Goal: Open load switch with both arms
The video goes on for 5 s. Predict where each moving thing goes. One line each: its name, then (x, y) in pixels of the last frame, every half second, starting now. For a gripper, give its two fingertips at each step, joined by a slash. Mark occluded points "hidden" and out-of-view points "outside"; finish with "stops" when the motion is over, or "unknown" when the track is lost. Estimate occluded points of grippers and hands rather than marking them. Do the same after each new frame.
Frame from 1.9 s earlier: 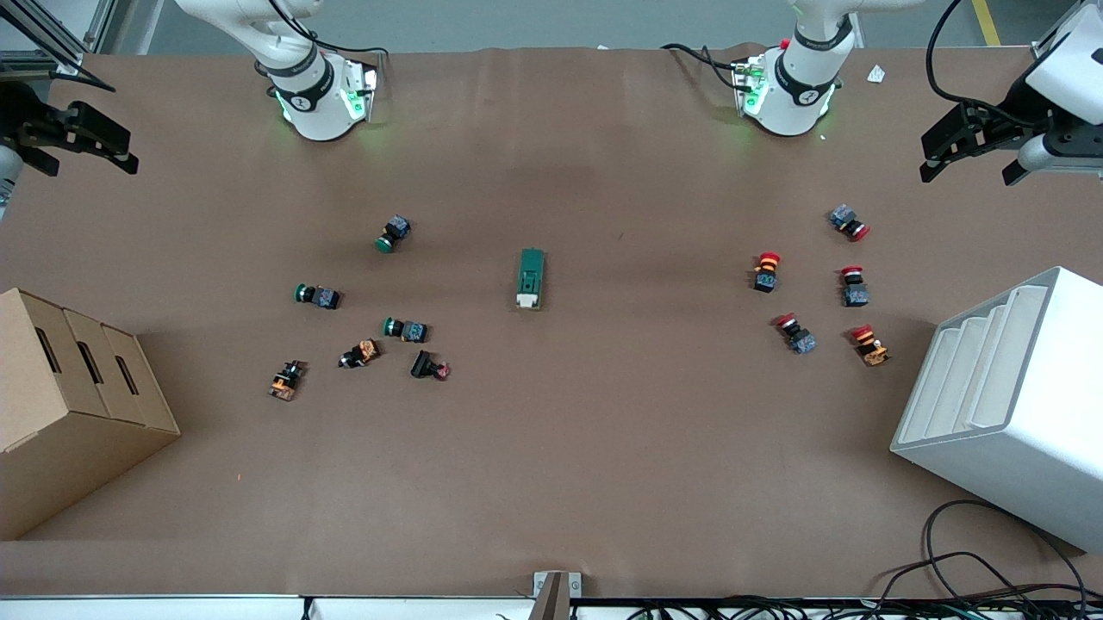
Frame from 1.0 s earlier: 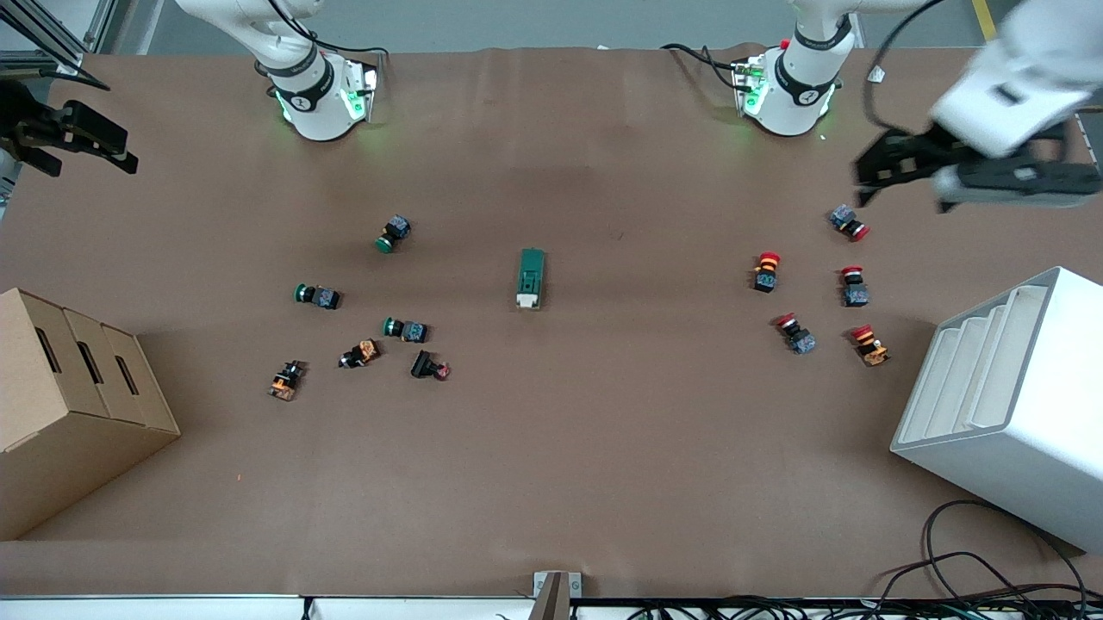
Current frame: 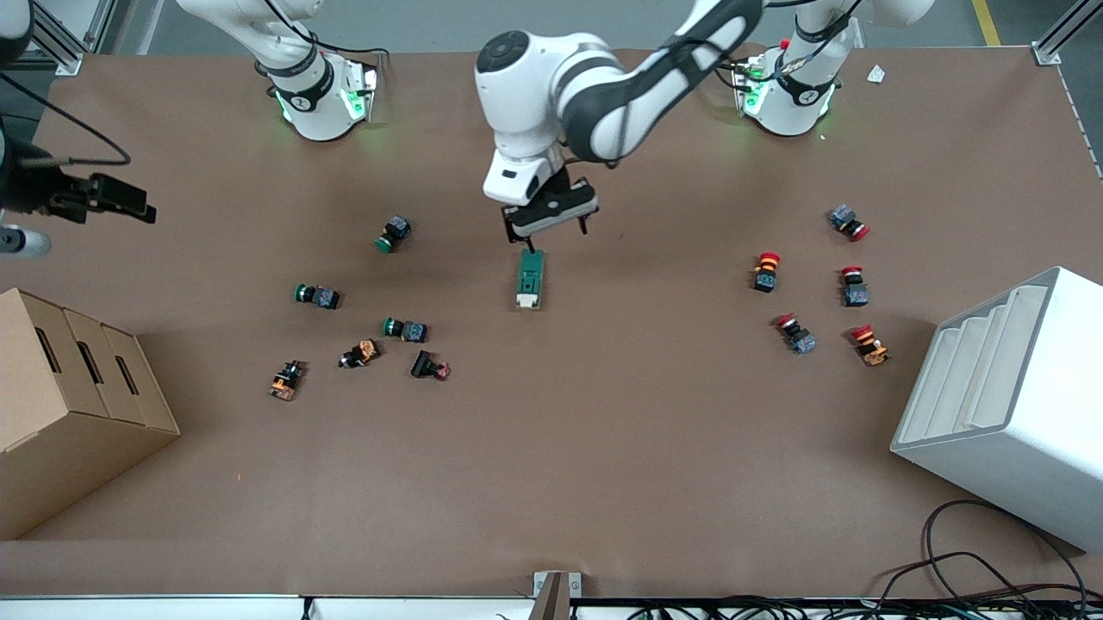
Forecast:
robot's left gripper: (533, 250)/(581, 232) (512, 257)/(555, 243) (515, 256)/(558, 248) (509, 242)/(551, 241) (511, 253)/(552, 254) stops
robot's right gripper: (87, 217)/(152, 216) (121, 224)/(181, 235) (229, 254)/(282, 278) (336, 269)/(378, 304) (433, 271)/(462, 312) (474, 271)/(494, 313) (494, 275)/(510, 317) (504, 274)/(516, 316) (516, 269)/(527, 311) (518, 251)/(529, 295) (516, 239)/(529, 283)

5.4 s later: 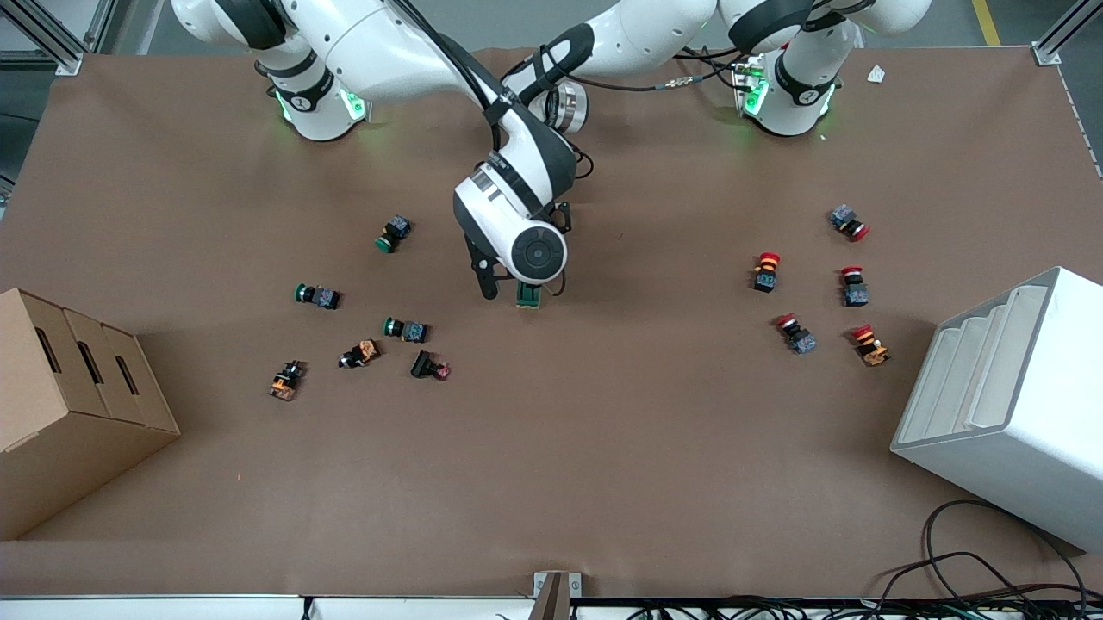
robot's left gripper: (514, 252)/(555, 253) (514, 252)/(555, 253) (514, 252)/(555, 253) (514, 252)/(555, 253) (514, 252)/(555, 253) (515, 253)/(556, 253) (509, 241)/(550, 233) (503, 247)/(547, 230) (544, 276)/(594, 251) (653, 301)/(710, 272) (776, 292)/(846, 275)
robot's right gripper: (516, 223)/(530, 266) (516, 216)/(530, 259) (515, 214)/(529, 256) (516, 214)/(530, 256) (514, 216)/(529, 258) (488, 246)/(510, 288) (374, 293)/(414, 326) (206, 321)/(262, 330) (124, 322)/(184, 323) (101, 313)/(164, 315) (87, 307)/(151, 309)

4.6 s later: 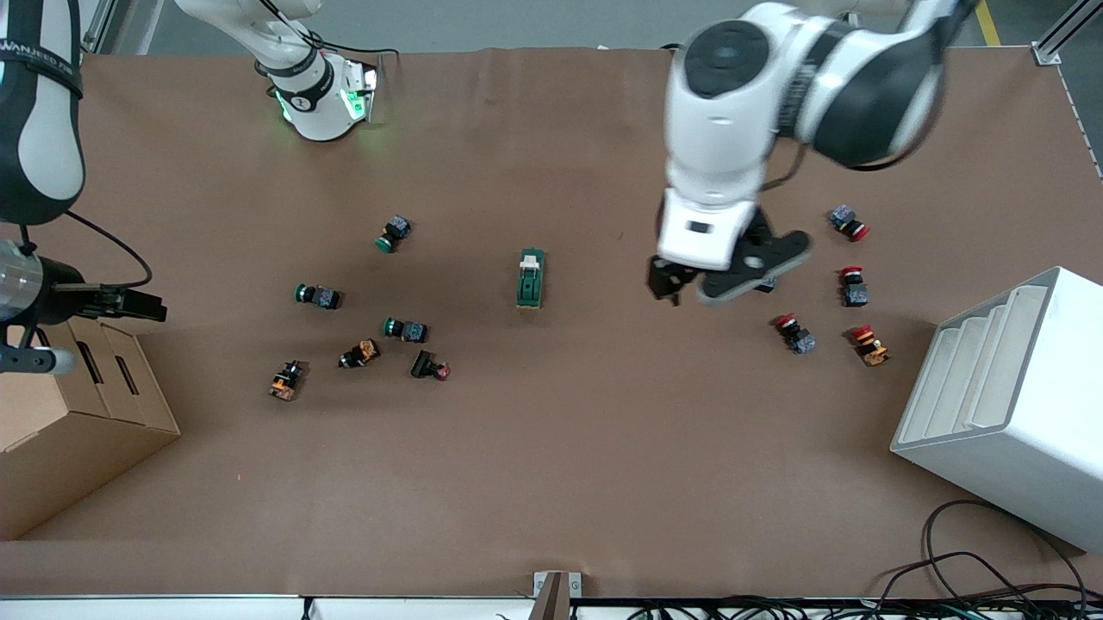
robot's left gripper: (677, 300)/(735, 272) (809, 285)/(882, 271) (922, 236)/(1004, 233) (927, 207)/(1008, 208) (929, 188)/(1008, 189) (917, 182)/(993, 185) (916, 185)/(991, 188) (931, 190)/(1009, 191) (932, 192)/(1010, 193) (944, 190)/(1023, 194) (929, 188)/(1008, 194)
robot's right gripper: (97, 311)/(160, 314) (87, 306)/(151, 308) (91, 302)/(156, 303) (56, 275)/(124, 277) (54, 272)/(123, 274) (50, 250)/(119, 252) (38, 215)/(109, 217) (34, 191)/(106, 195) (48, 185)/(121, 187) stops

